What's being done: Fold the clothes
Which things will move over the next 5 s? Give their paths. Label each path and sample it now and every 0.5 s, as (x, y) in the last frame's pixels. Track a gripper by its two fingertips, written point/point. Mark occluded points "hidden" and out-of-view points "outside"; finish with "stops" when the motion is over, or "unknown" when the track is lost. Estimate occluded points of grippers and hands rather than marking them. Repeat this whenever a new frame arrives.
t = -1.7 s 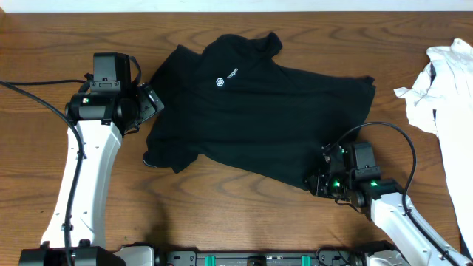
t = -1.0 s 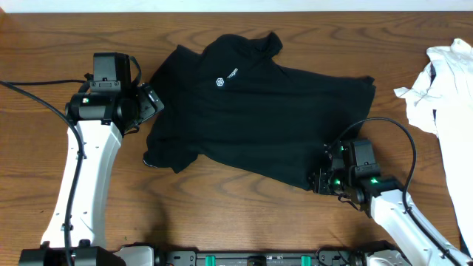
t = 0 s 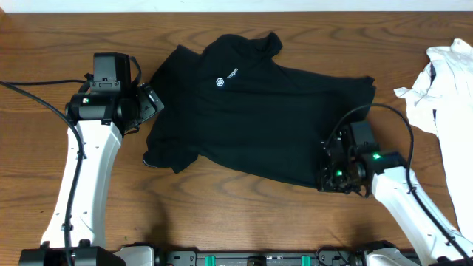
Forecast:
black polo shirt: (254, 111) (259, 115) (262, 119) (263, 120) (263, 120) (263, 120) (263, 120) (263, 120) (263, 120) (263, 120) (259, 124)
robot's left gripper: (123, 112)/(157, 92) (123, 112)/(157, 92) (123, 112)/(157, 92) (123, 112)/(157, 92) (124, 115)/(158, 95) (156, 150)/(159, 149) (172, 156)/(175, 154) (170, 150)/(175, 148) (152, 157)/(167, 151) (154, 164)/(167, 160) (156, 168)/(157, 167)
robot's right gripper: (319, 183)/(319, 183) (328, 196)/(328, 196) (334, 197)/(344, 199) (331, 178)/(345, 182) (344, 163)/(365, 172) (341, 156)/(374, 170) stops

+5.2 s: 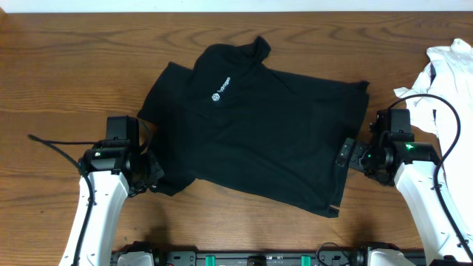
robot's left gripper: (154, 169)/(155, 168) (145, 183)/(170, 168) (158, 159)/(162, 156) (185, 166)/(186, 165) (190, 177)/(190, 176) (198, 148)/(198, 148) (175, 137)/(183, 134) (185, 104)/(187, 104) (195, 103)/(196, 103) (190, 97)/(191, 97) (186, 89)/(186, 89)
robot's right gripper: (341, 156)/(374, 170) (341, 156)/(374, 170) (341, 156)/(374, 170) (341, 156)/(374, 170) (341, 156)/(374, 170) (341, 156)/(374, 170) (329, 132)/(355, 140) (343, 95)/(346, 96) (340, 96)/(340, 96) (333, 89)/(333, 89) (337, 65)/(337, 65)

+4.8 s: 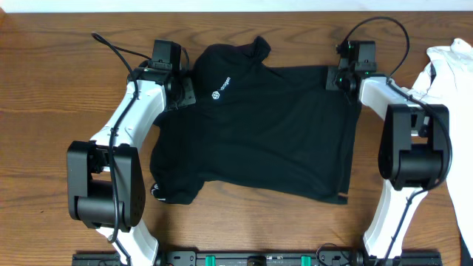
black polo shirt: (254, 123) (259, 118) (261, 115) (261, 115) (261, 115) (259, 118) (257, 129) stops
robot's left gripper: (188, 91)/(189, 91) (184, 82)/(185, 82) (174, 99)/(175, 99) (175, 109)/(176, 109) (178, 130)/(179, 129) (177, 142)/(178, 142) (176, 166)/(177, 165) (167, 113)/(179, 109) (181, 55)/(194, 54) (220, 24)/(240, 28) (223, 52)/(244, 59)
robot's right gripper: (334, 77)/(334, 77) (339, 62)/(345, 62) (366, 48)/(380, 49) (382, 59)/(423, 67) stops

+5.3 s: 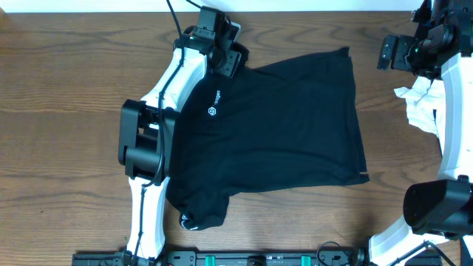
robot's left gripper: (227, 50)/(243, 58) (228, 53)/(243, 60) (231, 54)/(241, 59) (231, 54)/(240, 58) (230, 57)/(240, 61) (229, 48)/(230, 48) (198, 19)/(199, 20) (169, 14)/(199, 21) (145, 25)/(183, 18) (139, 102)/(182, 87) (134, 124)/(179, 109)

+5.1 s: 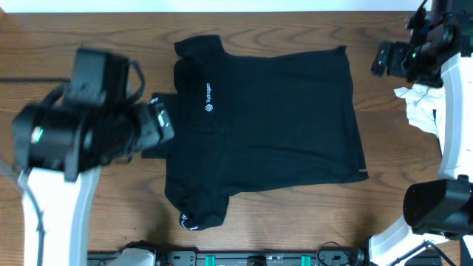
black polo shirt: (253, 126) (253, 126) (253, 126) (253, 126) (253, 126) (253, 126) (253, 126) (254, 127) (255, 125) (256, 117) (258, 108)
robot's left gripper: (129, 131)/(174, 115) (140, 166)/(181, 152) (145, 169)/(184, 154) (145, 178)/(182, 162) (152, 197)/(186, 179) (169, 214)/(200, 196) (181, 218)/(201, 206) (192, 210)/(193, 210) (190, 203)/(190, 203) (184, 163)/(185, 163) (192, 132)/(193, 132)
robot's right gripper: (374, 70)/(411, 79) (365, 137)/(392, 147) (351, 167)/(374, 178) (351, 177)/(364, 184) (357, 180)/(357, 180) (357, 180)/(357, 180) (357, 180)/(357, 180) (358, 182)/(358, 182) (369, 171)/(369, 171) (371, 157)/(371, 157) (370, 131)/(370, 131)

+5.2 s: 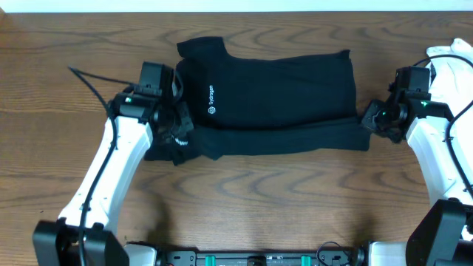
robot's left gripper: (191, 118)/(192, 117) (184, 104)/(185, 103) (186, 103)/(187, 102) (166, 106)/(195, 100) (172, 138)/(186, 133) (184, 136)/(196, 132) (169, 144)/(182, 140) (149, 144)/(165, 136) (150, 151)/(168, 143) (150, 148)/(151, 148) (141, 154)/(162, 144)
robot's right gripper: (371, 122)/(371, 122) (360, 117)/(360, 117) (346, 109)/(353, 111) (340, 99)/(373, 105) (355, 114)/(356, 114) (346, 121)/(346, 121) (340, 126)/(340, 126) stops

